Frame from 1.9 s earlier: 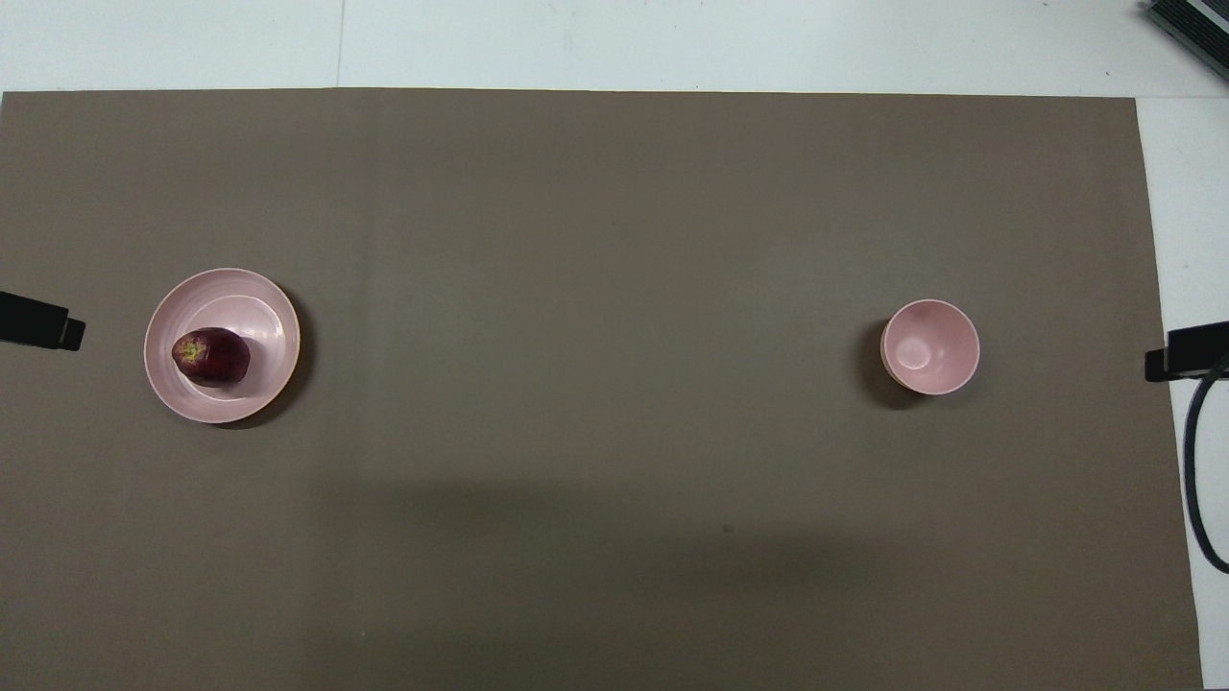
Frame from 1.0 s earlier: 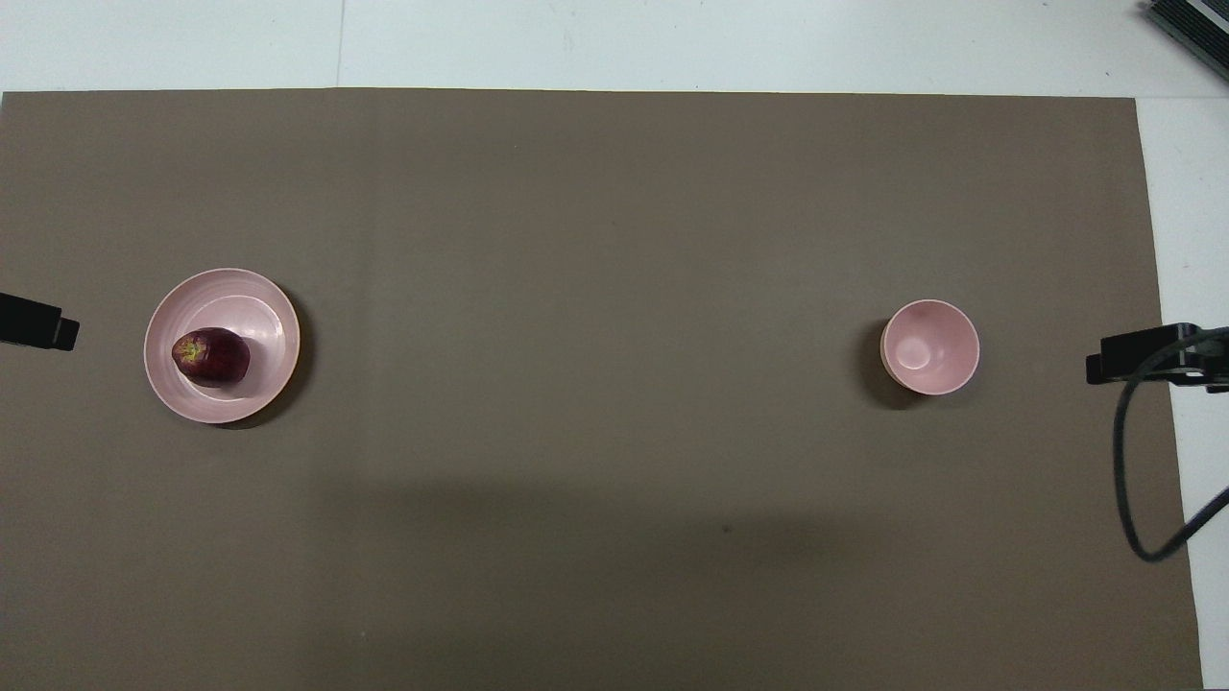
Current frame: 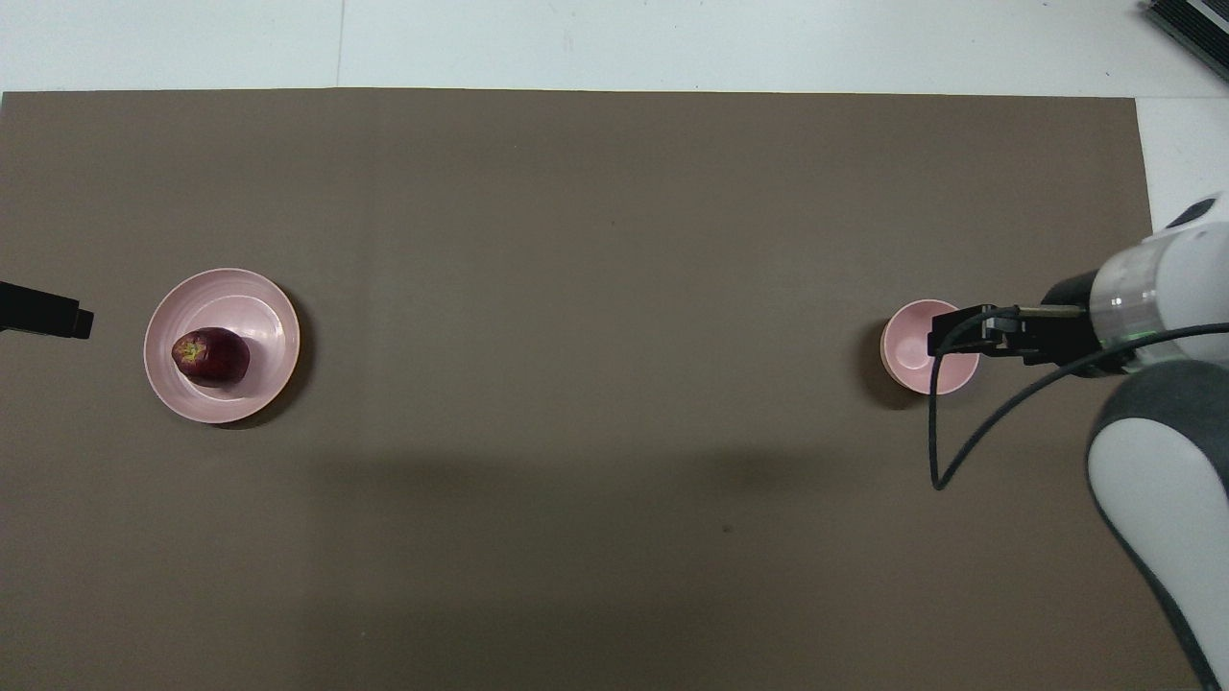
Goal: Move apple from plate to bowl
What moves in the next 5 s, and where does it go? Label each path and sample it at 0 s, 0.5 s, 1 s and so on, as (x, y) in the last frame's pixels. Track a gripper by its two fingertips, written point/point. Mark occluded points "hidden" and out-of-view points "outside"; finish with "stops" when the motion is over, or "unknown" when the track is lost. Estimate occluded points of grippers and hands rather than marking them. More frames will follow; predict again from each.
dark red apple: (211, 355) (211, 355) (211, 355) (211, 355) (226, 355) (212, 325) (321, 304) (449, 289) (546, 297) (584, 313) (589, 311)
robot's left gripper: (81, 324)/outside (177, 341)/(90, 328) (209, 340)/(135, 334) (239, 353)/(171, 347) (242, 353)/(194, 348) (228, 323)/(178, 317) (330, 298)/(286, 299) (462, 277)/(422, 283) (563, 293)/(520, 298) (597, 306)/(553, 310) (602, 304)/(558, 311)
robot's right gripper: (1021, 352)/(932, 344) (934, 339)/(855, 324) (841, 333)/(770, 310) (787, 341)/(726, 307) (744, 350)/(688, 310) (736, 339)/(682, 294) (732, 339)/(682, 279) (673, 353)/(641, 275) (623, 336)/(613, 251) (605, 347)/(593, 263) (597, 345)/(587, 277)

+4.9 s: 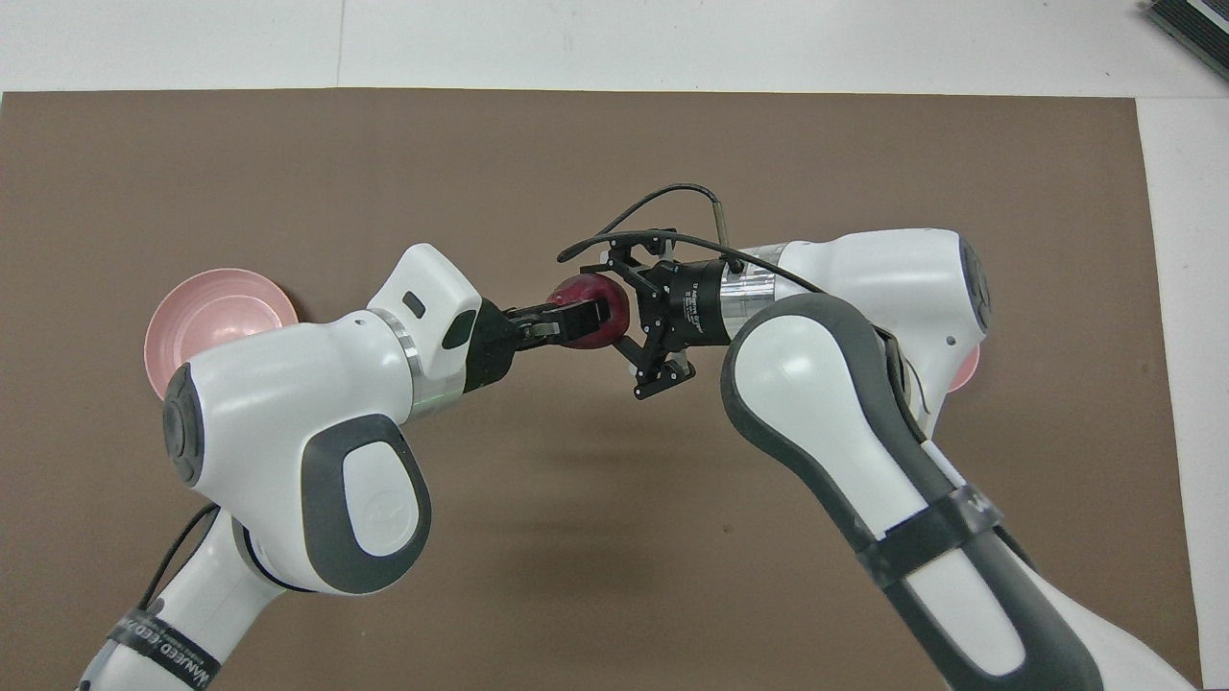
dark red apple: (590, 311) (586, 311) (608, 296) (671, 297) (763, 309) (894, 335) (955, 362) (953, 367) (937, 361) (932, 346) (911, 347)
robot's left gripper: (603, 304)/(558, 310) (613, 307)/(558, 315) (625, 313)/(559, 321) (614, 331)/(551, 340) (521, 369)/(452, 360) (423, 432)/(352, 421) (353, 405)/(267, 385) (242, 324)/(141, 310) (156, 313)/(44, 304) (117, 358)/outside (98, 372)/outside
robot's right gripper: (600, 350)/(587, 273) (597, 344)/(585, 276) (617, 325)/(605, 265) (662, 315)/(644, 258) (795, 310)/(755, 276) (918, 323)/(867, 310) (981, 347)/(927, 345) (978, 355)/(925, 352) (964, 354)/(913, 349) (960, 330)/(909, 323) (949, 331)/(886, 319)

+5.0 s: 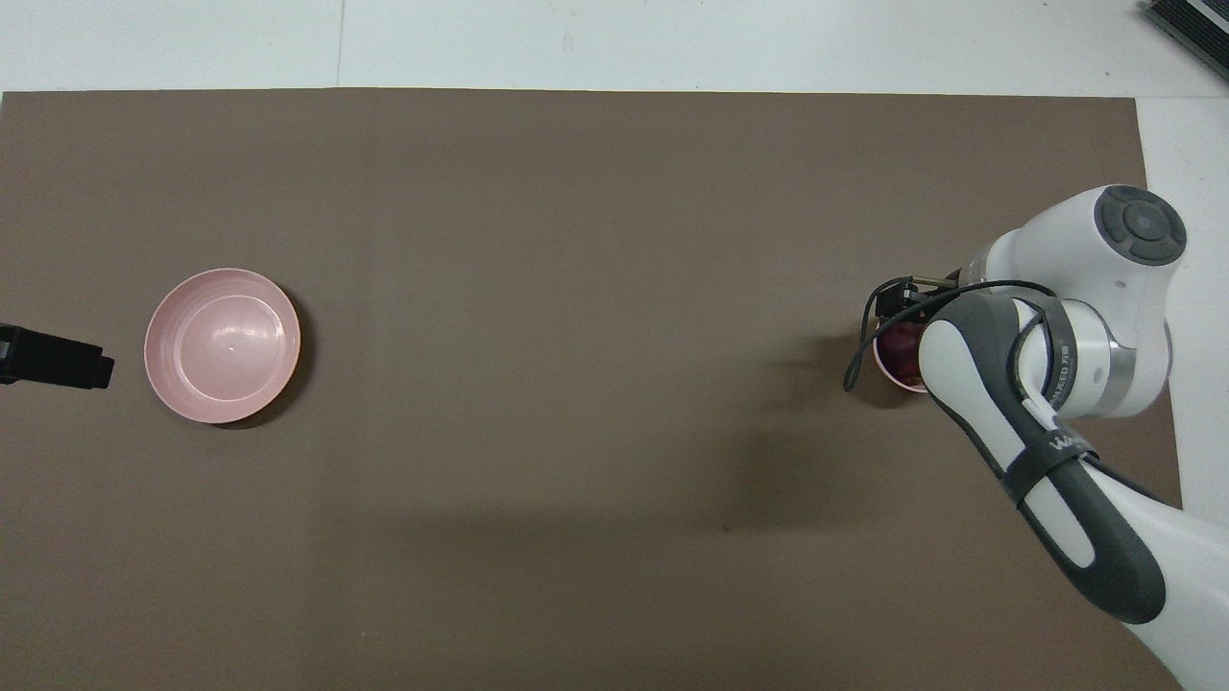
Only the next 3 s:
robot's right gripper: (951, 331)/(885, 318) (991, 307)/(916, 292) (1126, 336)/(1026, 320) (1180, 381)/(1068, 367) (1202, 368)/(1089, 367) outside/(1132, 338) outside/(1125, 334)

